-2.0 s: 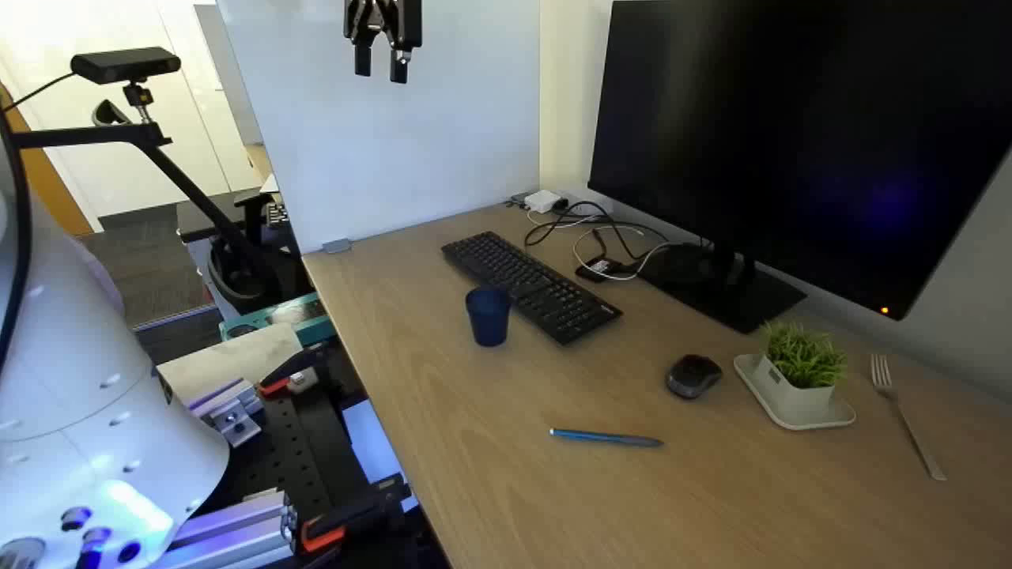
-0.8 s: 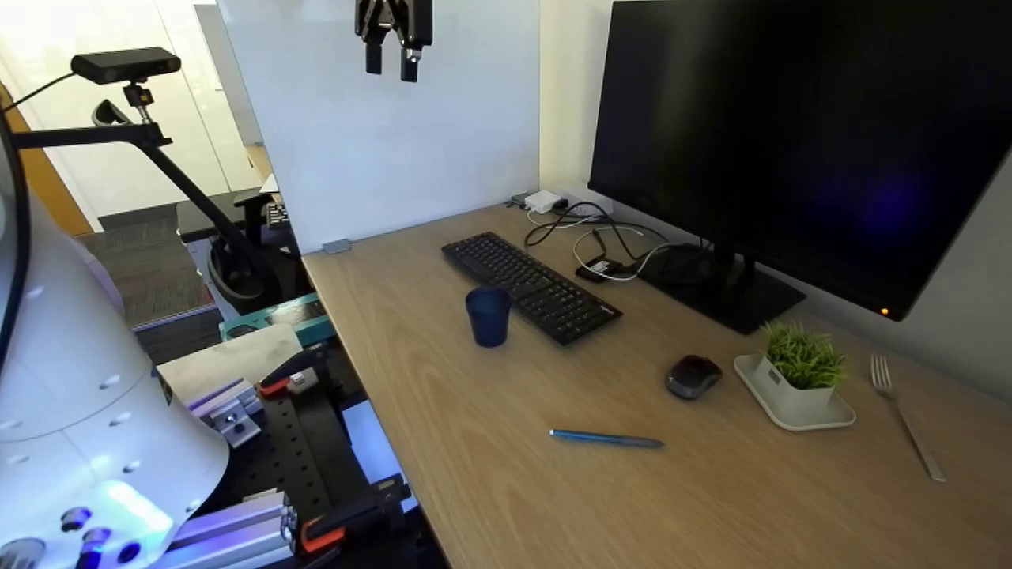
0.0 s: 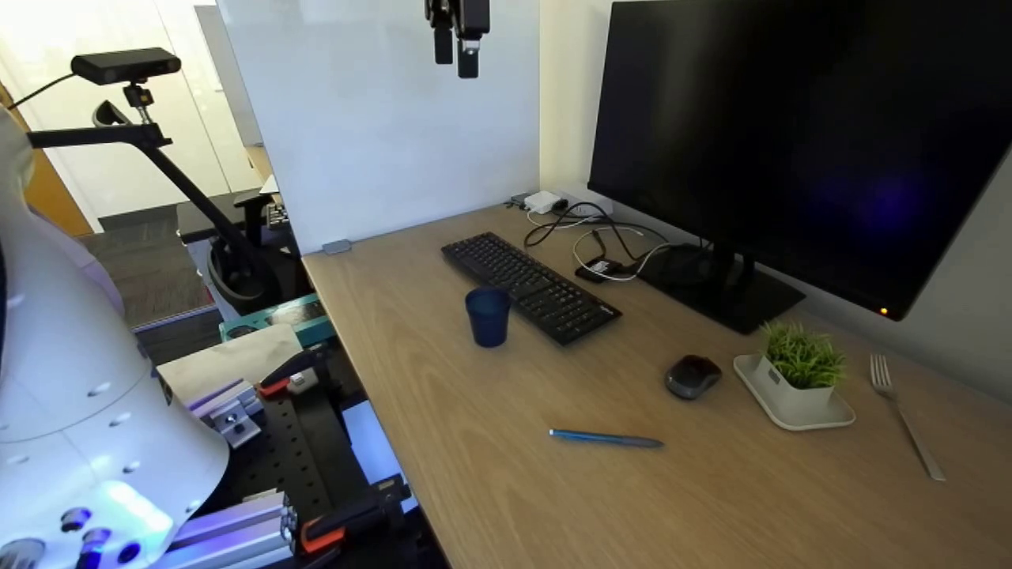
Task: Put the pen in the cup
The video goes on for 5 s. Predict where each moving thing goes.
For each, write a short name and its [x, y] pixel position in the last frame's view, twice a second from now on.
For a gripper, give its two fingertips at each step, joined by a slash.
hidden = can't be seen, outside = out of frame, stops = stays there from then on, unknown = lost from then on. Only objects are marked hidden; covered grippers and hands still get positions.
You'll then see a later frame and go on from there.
gripper: [473, 73]/[448, 60] [488, 125]/[468, 106] [532, 170]/[513, 143] [555, 243]/[543, 207] [563, 281]/[559, 237] [561, 281]/[559, 237] [553, 314]/[555, 268] [560, 358]/[562, 308] [582, 381]/[579, 329] [597, 432]/[590, 371] [609, 452]/[598, 393]

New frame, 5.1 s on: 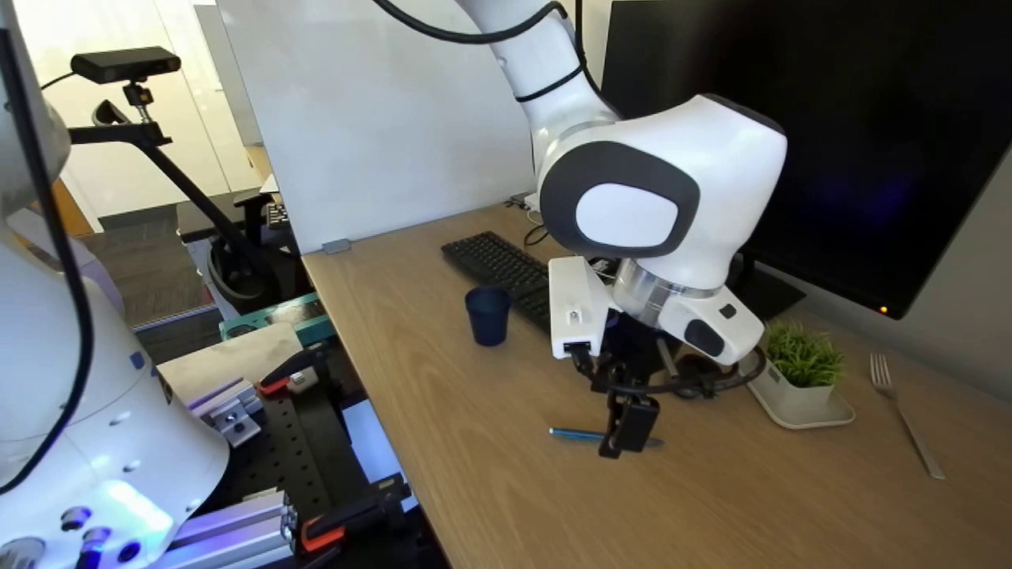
blue pen: [606, 438] [606, 438] [606, 438] [606, 438] [606, 438] [606, 440] [577, 397] [535, 332] [504, 281] [483, 243] [472, 223]
gripper: [610, 452]/[598, 393] [604, 460]/[592, 403] [593, 461]/[585, 405] [579, 459]/[574, 404] [575, 459]/[572, 418] [576, 446]/[575, 435] [573, 423]/[573, 418] [511, 332]/[511, 328] [472, 270]/[473, 266] [454, 226]/[455, 221] [455, 218]/[456, 213]

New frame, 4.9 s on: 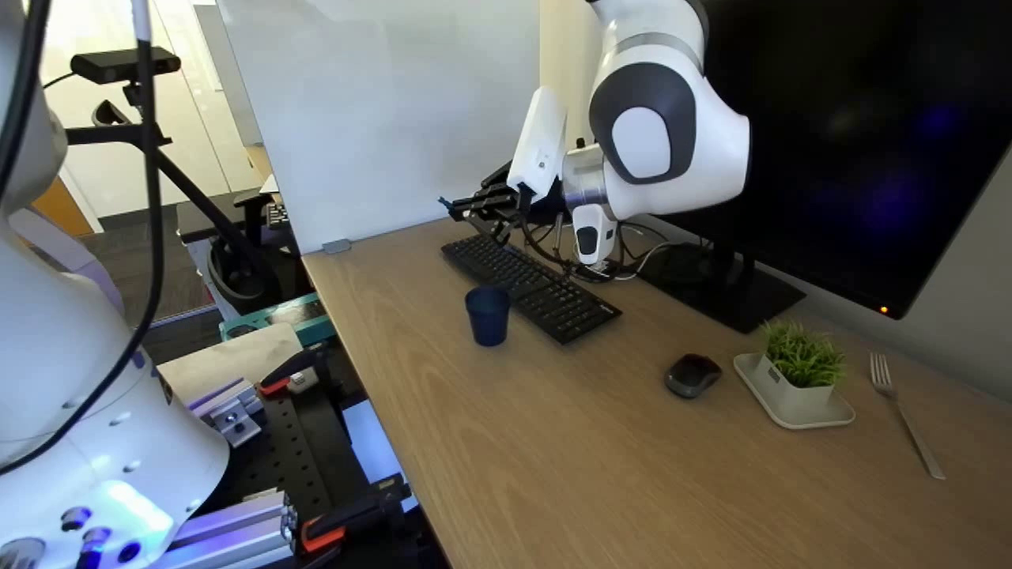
blue pen: [471, 221] [474, 232] [463, 233] [449, 234] [444, 239] [442, 256] [445, 273] [452, 274] [456, 280] [458, 293] [461, 298]
gripper: [454, 217]/[455, 212] [460, 225]/[462, 221] [446, 227]/[448, 223] [425, 221]/[428, 217] [421, 227]/[423, 223] [422, 246]/[424, 243] [428, 266]/[429, 262] [434, 264]/[436, 260] [438, 272]/[440, 268] [441, 286]/[442, 282] [444, 290]/[446, 283]

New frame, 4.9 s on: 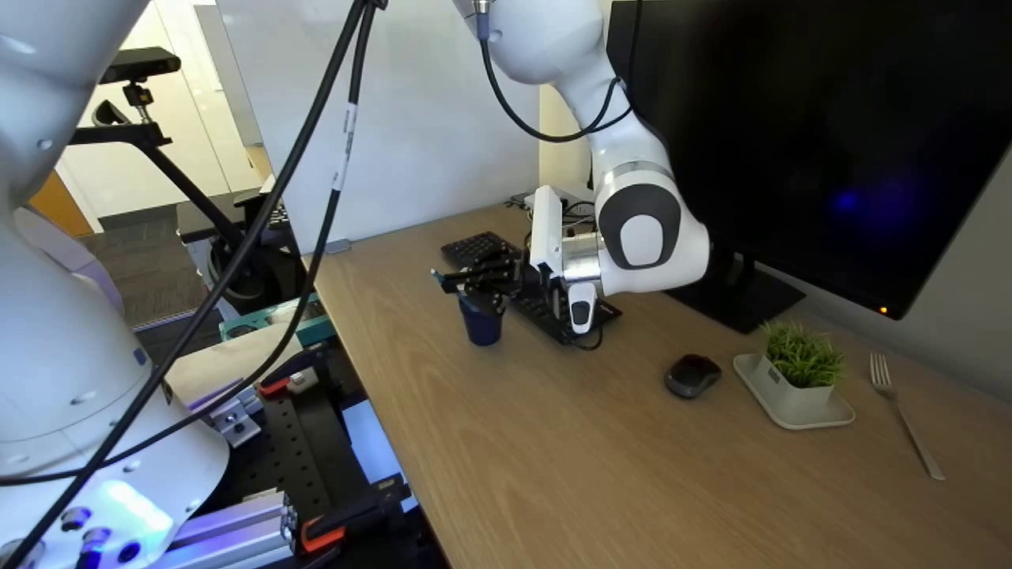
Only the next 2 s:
gripper: [444, 289]/[445, 284] [447, 303]/[453, 275] [462, 308]/[467, 265] [474, 284]/[466, 248] [462, 281]/[450, 247]

